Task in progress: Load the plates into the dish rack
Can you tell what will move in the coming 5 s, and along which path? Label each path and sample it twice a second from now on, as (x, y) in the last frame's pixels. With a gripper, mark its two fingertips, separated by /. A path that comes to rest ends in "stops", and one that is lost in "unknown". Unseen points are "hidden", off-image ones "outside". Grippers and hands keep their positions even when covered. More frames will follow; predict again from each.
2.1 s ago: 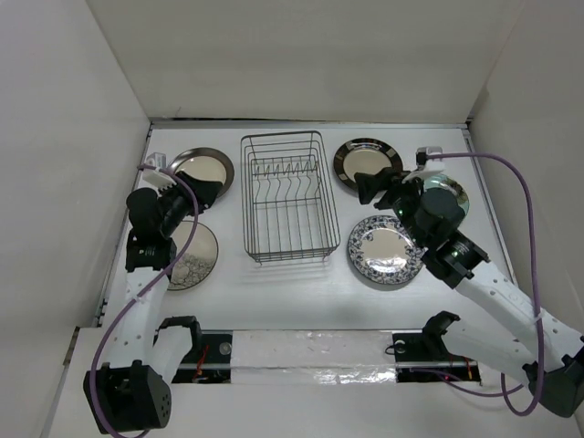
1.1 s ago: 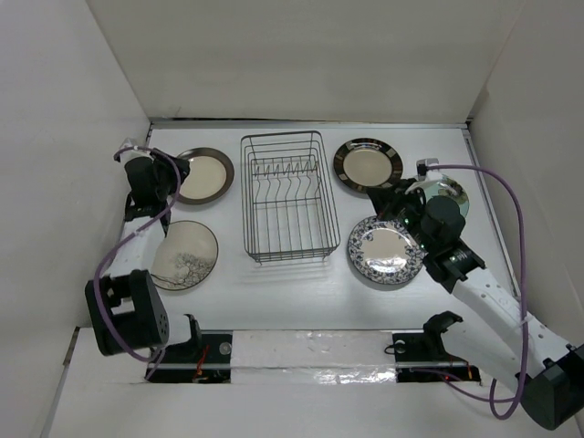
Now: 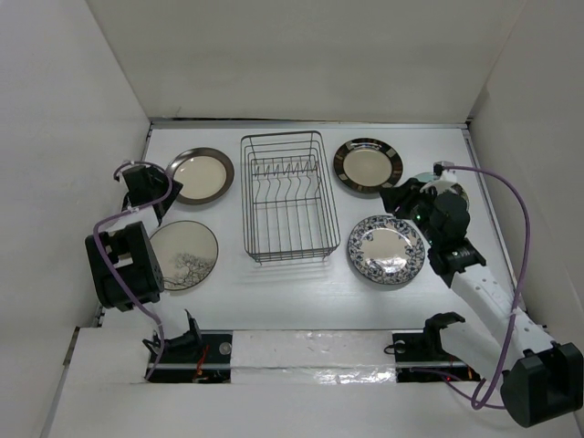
silver-rimmed cream plate: (200, 175) (200, 175) (200, 175) (200, 174) (199, 160) (200, 132) (242, 156) (262, 176) (272, 177) (295, 157) (281, 151)
robot's left gripper: (171, 198)/(180, 184) (166, 202)/(175, 188) (171, 199)/(178, 187) (177, 192)/(179, 187) (173, 175)/(175, 173) (168, 145)/(168, 143) (211, 163)/(212, 161) (222, 178)/(224, 176) (222, 179)/(232, 174) (220, 171)/(223, 171) (238, 194)/(240, 194)
robot's right gripper: (380, 188)/(389, 189) (376, 190)/(384, 191) (374, 190)/(383, 191) (374, 189)/(382, 190) (356, 187)/(368, 187) (313, 159)/(333, 158) (282, 145)/(301, 141) (280, 154)/(280, 154) (292, 149)/(292, 149) (323, 129)/(323, 129) (297, 130)/(297, 130)

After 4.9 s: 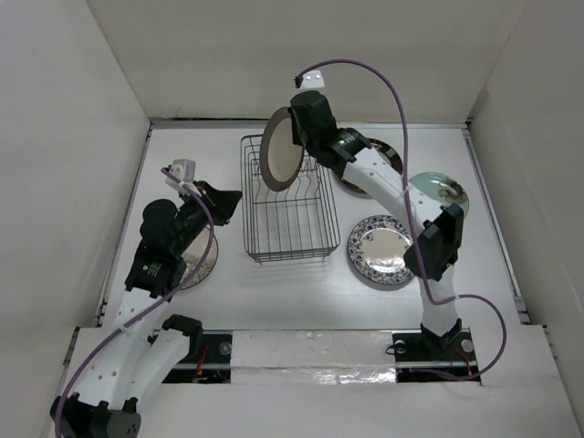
silver-rimmed cream plate: (282, 149) (279, 158) (273, 163) (263, 166) stops
cream plate with tree pattern: (182, 255) (182, 255) (182, 255) (182, 255) (182, 255) (182, 255) (182, 255) (182, 255) (182, 255) (182, 245) (178, 216)
robot's left gripper: (237, 190)/(240, 190) (236, 196)/(239, 196) (235, 196)/(238, 196) (235, 197)/(238, 198) (235, 197)/(237, 198) (216, 191)/(219, 191) (195, 211)/(208, 197) (169, 277)/(182, 251) (178, 295)/(193, 268) (190, 285)/(199, 257) (187, 241)/(195, 216)
robot's right gripper: (302, 124)/(302, 124) (294, 131)/(294, 131) (285, 136)/(285, 136) (258, 144)/(267, 141) (254, 156)/(265, 152) (261, 159)/(272, 155) (294, 197)/(299, 195) (322, 207)/(330, 203) (343, 200)/(351, 198) (345, 200)/(353, 197) (340, 203)/(348, 200)

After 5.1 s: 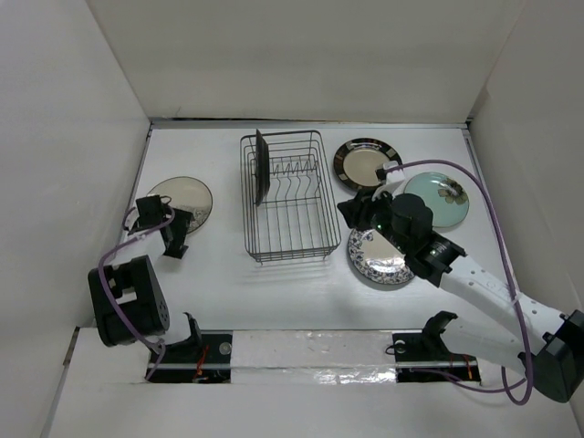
cream plate with tree pattern: (177, 207) (177, 207) (180, 200) (181, 200) (180, 185) (197, 148) (243, 143) (263, 148) (272, 149) (298, 139) (316, 140)
robot's left gripper: (184, 246)/(191, 221) (171, 237)/(173, 216) (179, 229)/(179, 225) (172, 223)/(172, 220) (171, 213)/(171, 210) (176, 172)/(177, 170) (219, 169)/(219, 168) (234, 171)/(235, 170) (233, 173)/(235, 172) (212, 164)/(219, 161) (212, 186)/(214, 185)
robot's right gripper: (338, 203)/(346, 201) (335, 205)/(343, 203) (335, 205)/(343, 202) (335, 205)/(343, 203) (333, 199)/(339, 197) (290, 178)/(309, 170) (274, 140)/(297, 130) (286, 148)/(298, 141) (293, 149)/(293, 149) (321, 138)/(321, 138) (337, 136)/(337, 136)

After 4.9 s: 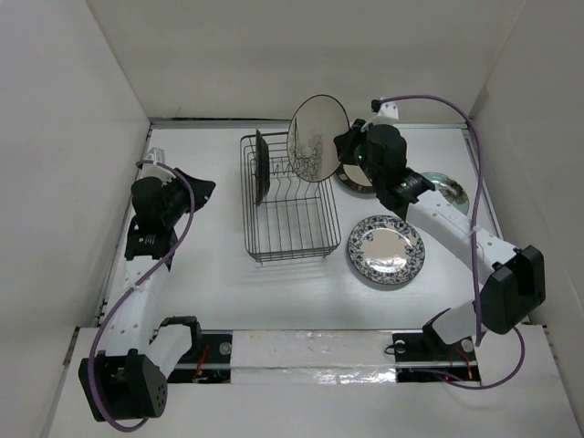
cream plate with tree pattern: (318, 139) (299, 151) (287, 157) (279, 164) (275, 166) stops
mint green flower plate: (436, 200) (436, 200) (436, 200) (436, 200) (436, 200) (436, 200) (436, 200) (436, 200) (435, 197) (433, 194) (414, 141)
robot's left gripper: (211, 183)/(213, 182) (220, 203)/(222, 202) (221, 205)/(224, 205) (224, 206)/(226, 205) (226, 206)/(228, 206) (226, 207)/(229, 206) (231, 206)/(233, 206) stops
robot's right gripper: (337, 136)/(337, 136) (315, 147)/(315, 147) (301, 150)/(301, 150) (291, 156)/(291, 156) (279, 154)/(285, 154) (286, 155)/(300, 155) (411, 183)/(411, 184) (444, 210)/(451, 226) (436, 211)/(439, 221) (439, 214)/(439, 214) (442, 167)/(442, 167)

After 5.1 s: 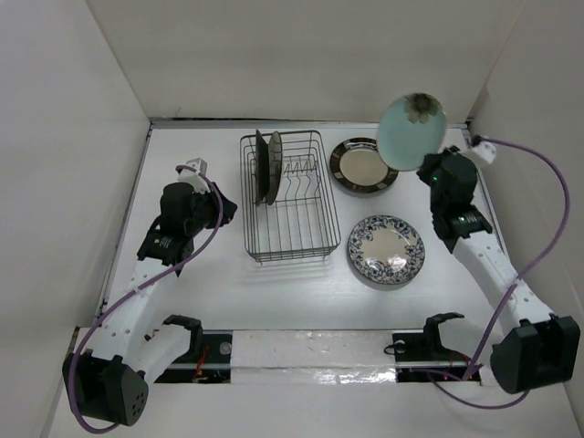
mint green flower plate: (412, 132) (318, 133) (301, 154) (297, 153) (292, 158) (286, 167) stops
robot's left gripper: (229, 206)/(235, 205) (228, 204)/(234, 204) (228, 203)/(233, 202) (229, 203)/(234, 203) (230, 203)/(235, 203) (230, 203)/(235, 203) (230, 203)/(235, 202) (234, 203)/(236, 203) (234, 203)/(237, 203) (240, 204)/(242, 204) (245, 208)/(247, 208)
robot's right gripper: (427, 155)/(427, 155) (342, 134)/(342, 134) (326, 147)/(326, 147) (315, 145)/(315, 145) (310, 149)/(310, 149) (292, 159)/(296, 159) (289, 162)/(299, 163) (399, 211)/(399, 211) (417, 240)/(429, 256) (411, 245)/(425, 260) (410, 249)/(427, 262)

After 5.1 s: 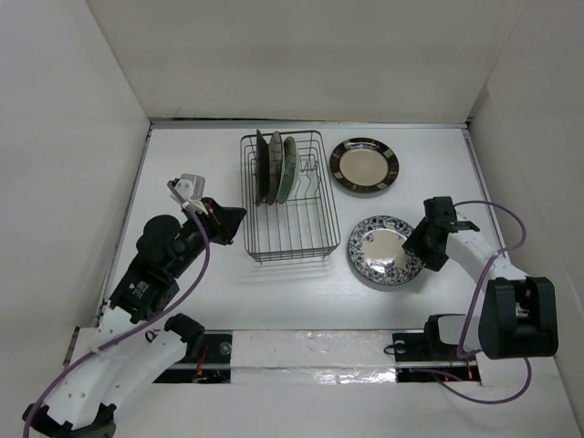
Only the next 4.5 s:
blue floral plate: (386, 250) (380, 245) (375, 239) (379, 237) (391, 226) (386, 195) (352, 162) (334, 156) (318, 151) (309, 155)
robot's right gripper: (408, 253)/(425, 265) (398, 249)/(409, 258) (402, 246)/(405, 249) (415, 241)/(415, 241) (418, 237)/(418, 237) (435, 192)/(435, 192) (384, 155)/(384, 155) (358, 136)/(358, 136) (338, 134)/(338, 134) (316, 140)/(316, 140)

